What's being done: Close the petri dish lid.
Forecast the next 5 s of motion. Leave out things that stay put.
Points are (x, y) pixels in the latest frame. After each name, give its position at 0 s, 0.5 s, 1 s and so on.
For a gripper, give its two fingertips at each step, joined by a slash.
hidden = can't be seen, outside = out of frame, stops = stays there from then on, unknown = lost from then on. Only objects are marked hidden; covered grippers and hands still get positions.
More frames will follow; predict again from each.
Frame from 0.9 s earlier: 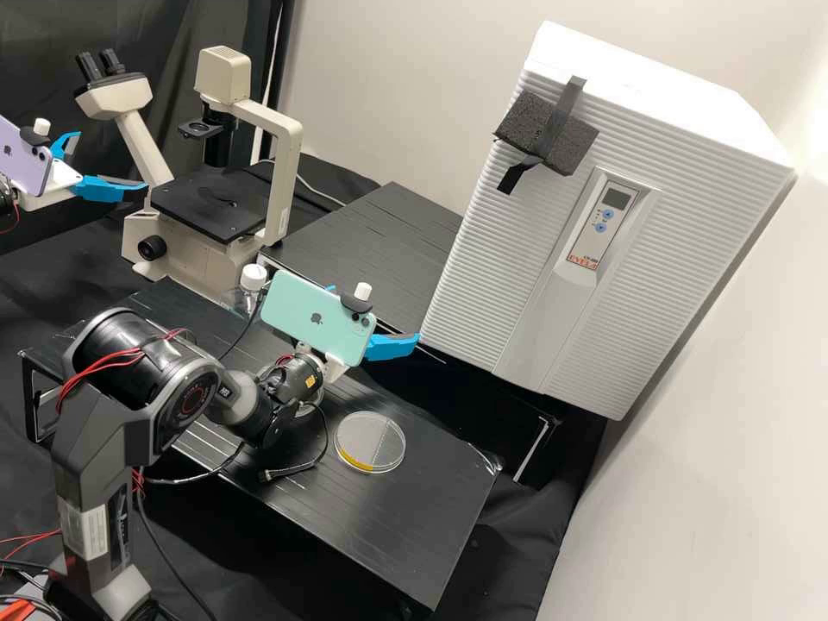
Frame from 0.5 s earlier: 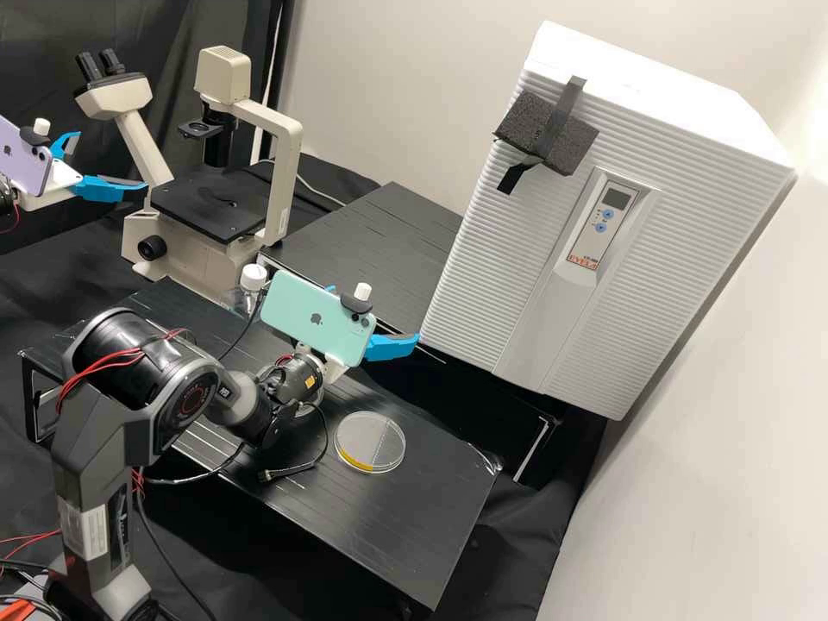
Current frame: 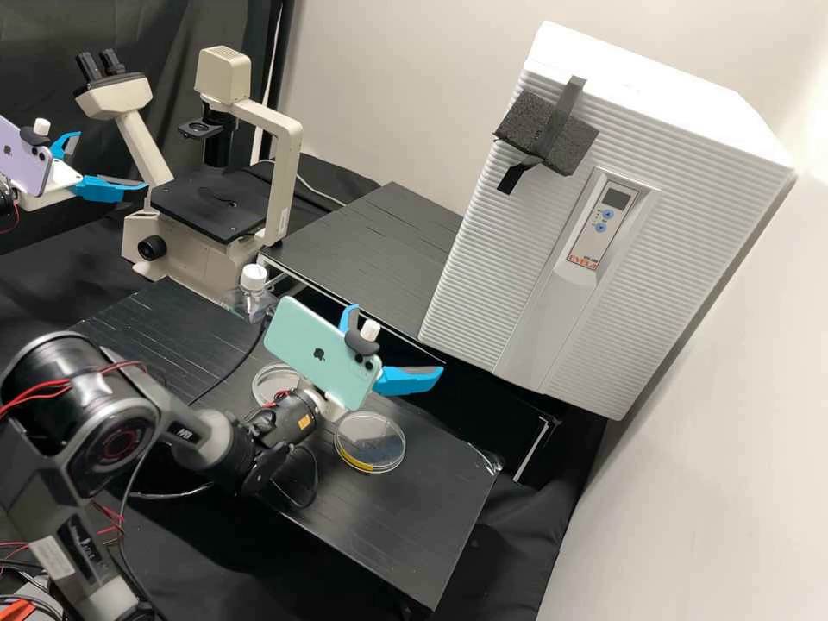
clear petri dish lid: (370, 440) (370, 440) (370, 440) (370, 440) (370, 440) (370, 440) (370, 440) (372, 440) (357, 423) (330, 395) (304, 367)
robot's right gripper: (437, 380)/(354, 315) (440, 446)/(363, 368) (420, 459)/(342, 381) (421, 469)/(344, 390) (414, 465)/(331, 391) (412, 474)/(330, 400) (404, 460)/(347, 411) (407, 460)/(351, 411) (408, 460)/(353, 410) (400, 438)/(343, 385) (350, 365)/(279, 330)

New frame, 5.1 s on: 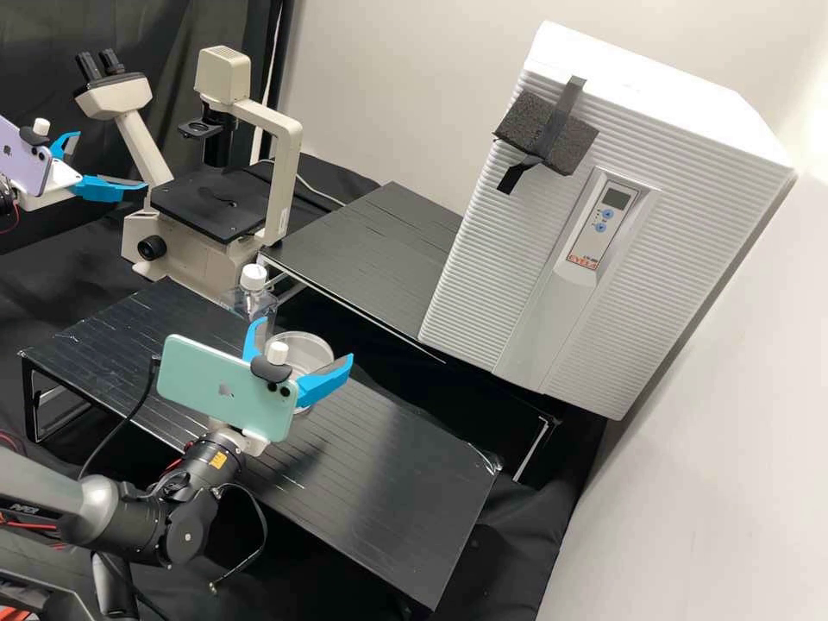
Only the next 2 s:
clear petri dish lid: (299, 361) (276, 373) (279, 375) (284, 382) (286, 384)
robot's right gripper: (341, 365)/(269, 333) (316, 370)/(244, 345) (321, 373)/(251, 348) (329, 384)/(259, 356) (344, 393)/(242, 353)

